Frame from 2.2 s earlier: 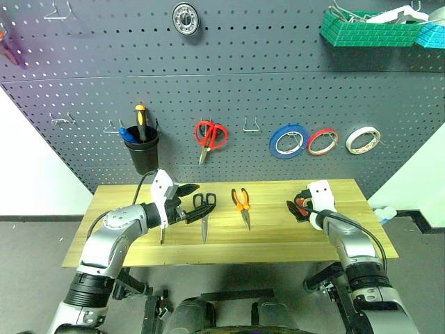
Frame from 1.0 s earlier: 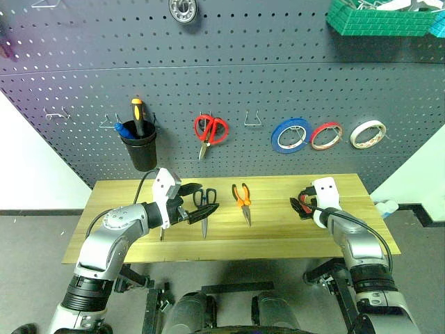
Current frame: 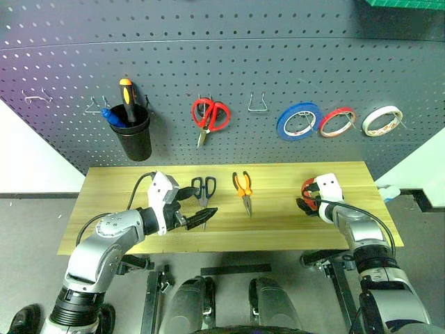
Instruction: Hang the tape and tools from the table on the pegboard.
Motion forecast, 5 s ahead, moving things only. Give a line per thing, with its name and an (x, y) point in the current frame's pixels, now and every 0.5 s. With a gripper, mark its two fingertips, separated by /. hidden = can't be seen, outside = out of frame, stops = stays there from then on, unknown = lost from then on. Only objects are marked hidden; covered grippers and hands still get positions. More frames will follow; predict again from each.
wide red tape roll: (316, 192) (318, 191) (316, 191) (315, 191) (320, 192) (330, 192) (351, 182) (357, 150) (343, 149) (332, 146) (327, 140)
orange-handled pliers: (245, 192) (245, 191) (244, 190) (244, 190) (244, 190) (244, 191) (242, 197) (237, 201) stops
blue-handled scissors: (204, 199) (204, 198) (203, 198) (203, 198) (203, 198) (203, 199) (203, 205) (199, 209) stops
red-handled screwdriver: hidden hidden (160, 200) (160, 200) (160, 200) (160, 202) (160, 210) (156, 216) (158, 216) stops
left gripper: (199, 189)/(218, 208) (197, 192)/(217, 210) (195, 191)/(215, 210) (194, 190)/(214, 209) (195, 185)/(215, 204) (196, 181)/(214, 200) (195, 184)/(209, 208) (195, 181)/(207, 205) (193, 181)/(206, 205) (192, 182)/(206, 205) (189, 185)/(204, 208)
right gripper: (297, 199)/(312, 186) (295, 199)/(310, 185) (302, 199)/(310, 190) (304, 200)/(309, 193) (308, 199)/(313, 194) (316, 196)/(322, 194) (334, 184)/(340, 183) (338, 156)/(344, 155) (326, 152)/(333, 151) (314, 150)/(326, 150) (291, 164)/(316, 163)

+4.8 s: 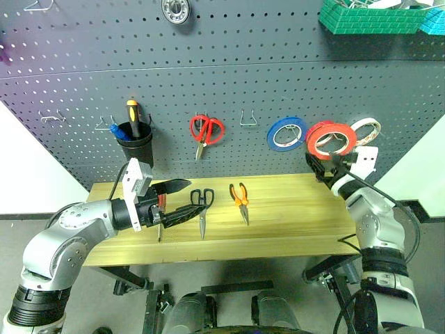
wide red tape roll: (332, 141) (321, 139) (330, 140) (339, 134) (348, 128) (355, 124) (356, 122) (364, 125) stops
orange-handled pliers: (241, 202) (238, 202) (243, 201) (245, 196) (246, 190) (247, 187) stops
blue-handled scissors: (202, 209) (200, 209) (204, 207) (204, 202) (205, 196) (205, 193) stops
red-handled screwdriver: (161, 214) (159, 215) (162, 211) (162, 205) (161, 199) (161, 195) stops
left gripper: (191, 182)/(207, 206) (186, 189)/(201, 212) (156, 184)/(175, 204) (152, 190)/(172, 210) (148, 195)/(170, 216) (145, 199)/(167, 220) (138, 201)/(162, 223) (138, 202)/(162, 223) (139, 200)/(163, 222) stops
right gripper: (306, 154)/(332, 154) (268, 180)/(291, 175) (245, 186)/(265, 178) (240, 188)/(258, 177) (237, 187)/(253, 173) (235, 185)/(249, 170) (234, 183)/(248, 170) (237, 186)/(248, 172) (241, 188)/(248, 174) (239, 192)/(246, 175) (241, 190)/(248, 177)

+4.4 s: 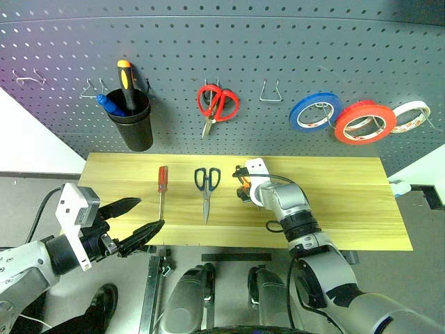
wide red tape roll: (365, 125) (364, 125) (364, 125) (366, 125) (366, 125) (367, 124) (359, 124) (338, 130) (329, 136) stops
orange-handled pliers: (248, 185) (247, 184) (247, 183) (249, 184) (255, 186) (262, 185) (270, 174) (276, 154) (276, 119) (264, 91) (260, 87)
blue-handled scissors: (207, 191) (207, 191) (207, 191) (207, 191) (207, 191) (207, 191) (205, 192) (202, 199) (200, 204) stops
red-handled screwdriver: (162, 193) (162, 193) (162, 193) (162, 193) (163, 192) (162, 192) (160, 194) (158, 202) (157, 208) stops
left gripper: (141, 199)/(165, 221) (142, 200)/(166, 222) (143, 202)/(167, 223) (145, 202)/(168, 223) (146, 200)/(169, 221) (151, 192)/(172, 213) (153, 186)/(171, 206) (155, 173)/(173, 194) (160, 164)/(178, 185) (163, 162)/(181, 183) (163, 168)/(181, 189)
right gripper: (238, 192)/(246, 175) (241, 190)/(248, 177) (243, 188)/(249, 179) (246, 188)/(252, 182) (251, 191)/(257, 185) (256, 190)/(262, 186) (263, 180)/(269, 177) (266, 162)/(273, 159) (265, 128)/(272, 126) (253, 103)/(260, 100) (250, 98)/(257, 95)

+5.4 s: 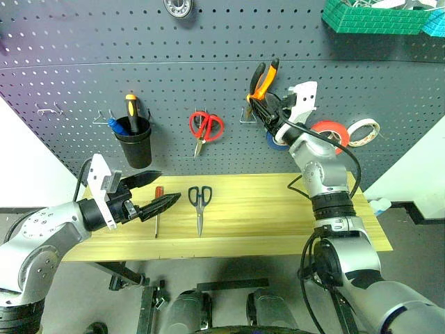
wide red tape roll: (327, 138) (328, 139) (327, 139) (328, 139) (328, 139) (330, 139) (334, 140) (343, 135) (349, 120) stops
orange-handled pliers: (259, 88) (255, 100) (250, 109) (252, 110) (253, 110) (256, 111) (257, 110) (263, 102) (261, 85) stops
blue-handled scissors: (200, 207) (201, 207) (200, 207) (201, 207) (202, 207) (204, 207) (204, 206) (206, 200) (201, 192) stops
red-handled screwdriver: (158, 211) (158, 211) (159, 211) (160, 210) (161, 210) (162, 209) (162, 209) (162, 203) (155, 196) stops
left gripper: (162, 173)/(181, 194) (161, 175)/(180, 197) (160, 177)/(179, 199) (163, 174)/(182, 194) (166, 170)/(186, 189) (167, 166)/(188, 182) (165, 181)/(188, 190) (177, 193)/(202, 197) (191, 198)/(210, 202) (193, 195)/(211, 199) (196, 195)/(209, 198)
right gripper: (250, 99)/(257, 97) (246, 109)/(255, 107) (243, 116)/(254, 115) (255, 127)/(271, 121) (268, 139)/(287, 128) (275, 166)/(290, 146) (286, 185)/(291, 157) (283, 194)/(285, 164) (285, 193)/(288, 166) (298, 199)/(298, 166) (296, 201)/(297, 167)

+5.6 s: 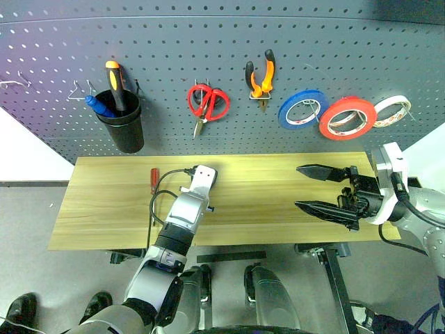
wide red tape roll: (348, 120) (350, 120) (350, 120) (349, 121) (344, 128) (339, 132) (336, 133) (335, 134) (339, 134) (338, 134) (334, 133)
orange-handled pliers: (261, 83) (262, 82) (264, 82) (262, 85) (260, 94) (257, 101) stops
blue-handled scissors: (204, 191) (207, 190) (210, 188) (214, 181) (212, 170) (208, 154) (205, 144) (206, 138) (211, 134) (210, 137) (208, 134)
red-handled screwdriver: (154, 195) (155, 195) (156, 194) (157, 196) (160, 201) (162, 206) (162, 207) (162, 207) hidden hidden hidden
left gripper: (200, 196)/(207, 197) (201, 195)/(207, 197) (202, 194)/(208, 197) (204, 187)/(209, 190) (203, 173)/(208, 178) (198, 158)/(203, 163) (197, 149)/(202, 153) (201, 143)/(206, 147) (207, 138)/(211, 141) (195, 143)/(214, 150) (181, 155)/(211, 162)
right gripper: (294, 202)/(296, 168) (297, 201)/(297, 167) (300, 199)/(299, 166) (309, 197)/(306, 164) (322, 201)/(316, 167) (330, 200)/(325, 167) (330, 199)/(324, 167) (326, 202)/(319, 168) (331, 196)/(320, 159) (337, 193)/(325, 157) (334, 193)/(323, 158)

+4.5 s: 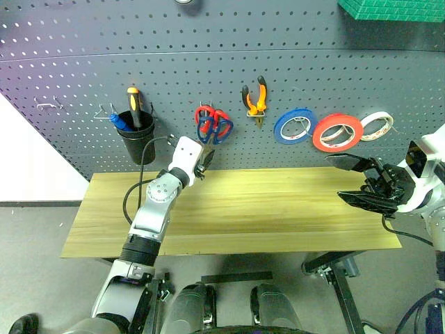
wide red tape roll: (338, 134) (334, 133) (337, 133) (341, 129) (345, 124) (347, 121) (348, 120) (351, 121) (346, 125) (339, 135) (339, 140)
orange-handled pliers: (256, 103) (255, 103) (257, 102) (259, 96) (262, 89) (262, 85) (262, 84) (264, 85) (262, 92) (259, 104) (260, 110)
blue-handled scissors: (210, 137) (208, 134) (210, 133) (209, 129) (209, 123) (208, 121) (208, 120) (210, 121) (209, 126) (212, 135) (215, 139)
red-handled screwdriver: hidden hidden (162, 206) (160, 202) (159, 198) (158, 198) (159, 204) (162, 203) (165, 182) (159, 146) (148, 90)
left gripper: (195, 143)/(214, 150) (181, 155)/(211, 162) (152, 173)/(185, 177) (143, 183)/(175, 186) (143, 185)/(172, 188) (147, 188)/(170, 190) (155, 197)/(165, 198) (161, 196)/(168, 199) (165, 175)/(172, 178) (160, 141)/(167, 145) (146, 84)/(155, 89)
right gripper: (337, 193)/(325, 157) (334, 193)/(323, 158) (320, 195)/(314, 161) (314, 203)/(308, 169) (315, 210)/(308, 176) (317, 210)/(310, 176) (321, 206)/(314, 172) (322, 197)/(314, 166) (327, 194)/(318, 163) (331, 189)/(322, 160) (329, 186)/(322, 157)

